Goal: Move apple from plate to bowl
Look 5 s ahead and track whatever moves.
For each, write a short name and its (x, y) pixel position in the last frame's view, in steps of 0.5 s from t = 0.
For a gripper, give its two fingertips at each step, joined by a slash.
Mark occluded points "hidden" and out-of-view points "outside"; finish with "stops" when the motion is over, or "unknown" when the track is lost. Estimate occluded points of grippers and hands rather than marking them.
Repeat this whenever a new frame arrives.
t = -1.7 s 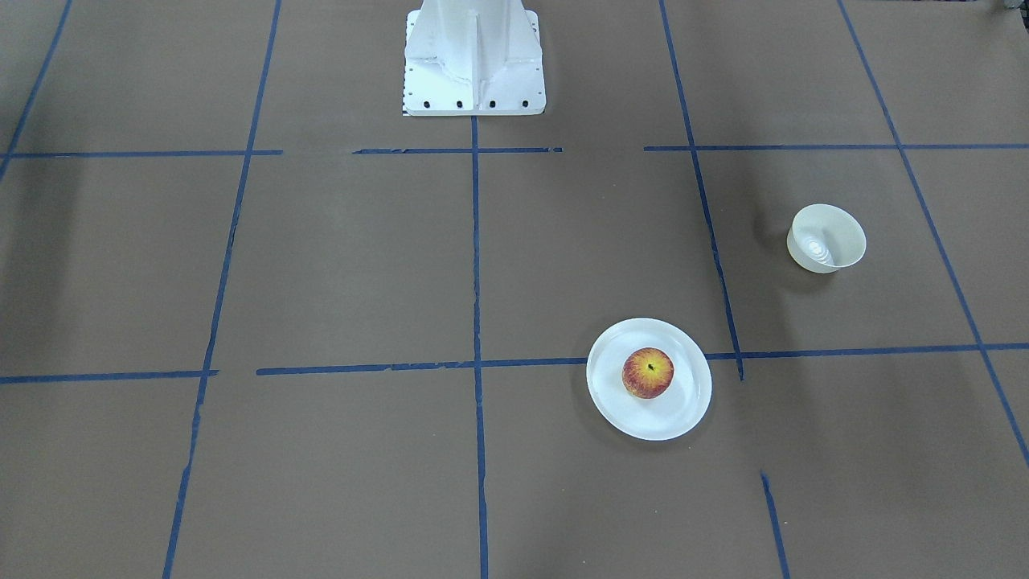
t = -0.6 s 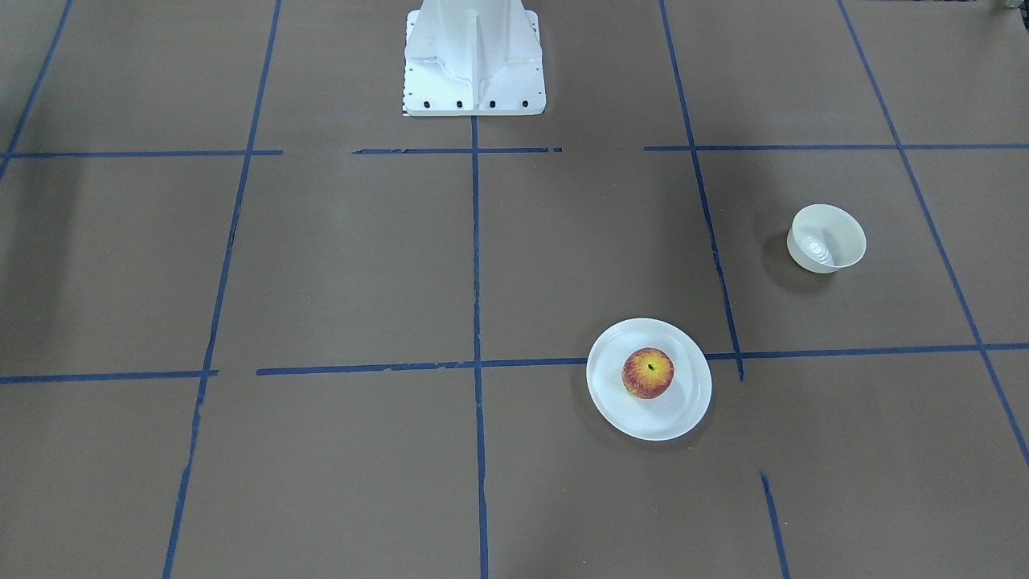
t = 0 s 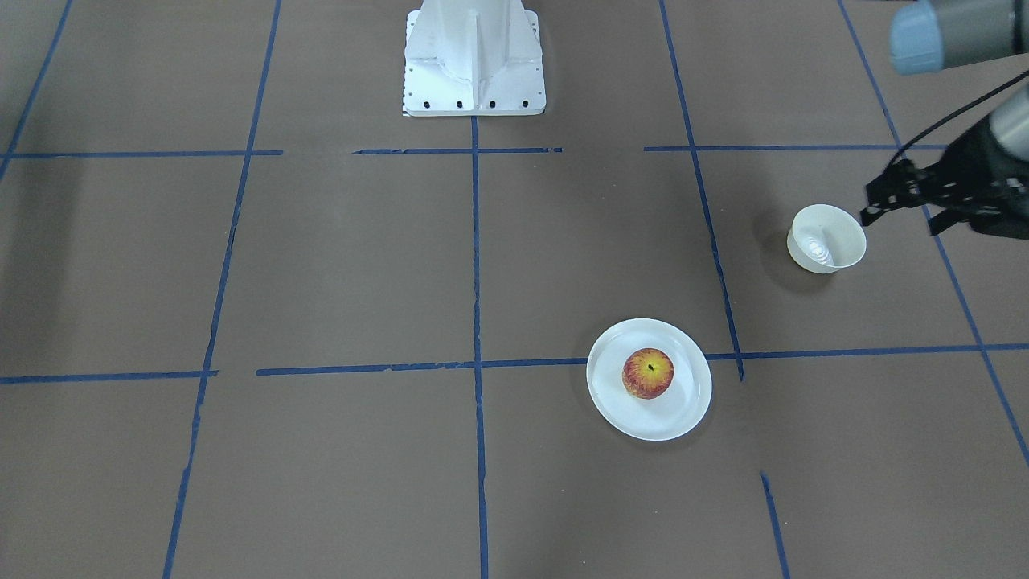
red and yellow apple: (648, 373) (648, 373) (648, 373) (648, 373) (648, 373) (648, 373) (650, 374) (666, 375) (759, 306) (822, 259) (838, 244)
robot's left gripper: (854, 235)/(791, 227) (709, 272)/(652, 270) (683, 315)/(628, 318) (678, 357)/(622, 361) (676, 372)/(621, 376) (673, 374)/(619, 377) (667, 375)/(618, 376) (681, 378)/(637, 379) (772, 328)/(727, 324) (865, 254)/(819, 247) (882, 236)/(840, 229)

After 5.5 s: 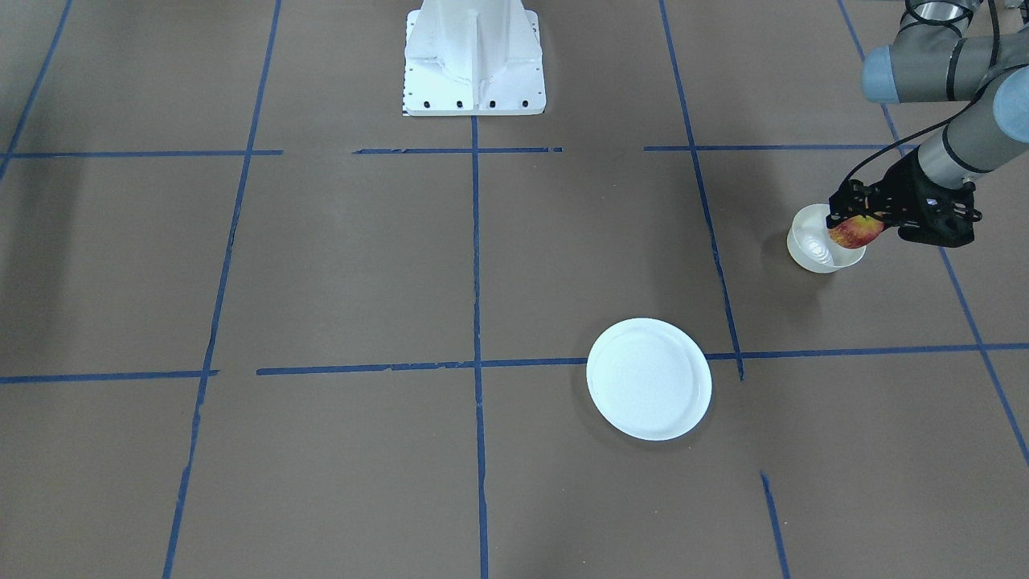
red and yellow apple: (855, 227) (854, 231) (839, 228) (825, 226) (820, 231) stops
robot's left gripper: (868, 231)/(828, 225) (867, 238)/(828, 232) (848, 233)/(811, 225) (836, 231)/(801, 222) (834, 235)/(798, 227) (840, 235)/(795, 223) (846, 199)/(797, 184) (970, 182)/(910, 166) outside outside outside

